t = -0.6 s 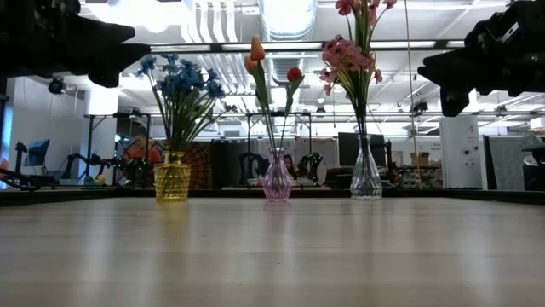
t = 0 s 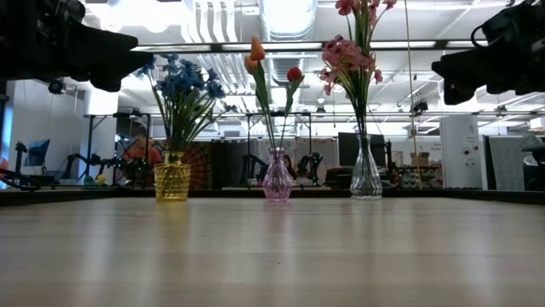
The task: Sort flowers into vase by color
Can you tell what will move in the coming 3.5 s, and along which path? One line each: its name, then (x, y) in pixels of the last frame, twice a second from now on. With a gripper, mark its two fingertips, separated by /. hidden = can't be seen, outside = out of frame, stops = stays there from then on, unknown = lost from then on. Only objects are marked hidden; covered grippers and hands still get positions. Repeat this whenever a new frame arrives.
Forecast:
robot's left gripper: (149, 55)/(136, 43) (151, 62)/(138, 52) (153, 69)/(139, 60) (155, 77)/(141, 69) (156, 84)/(142, 77) (156, 92)/(142, 86) (157, 101)/(143, 97) (157, 110)/(142, 108)

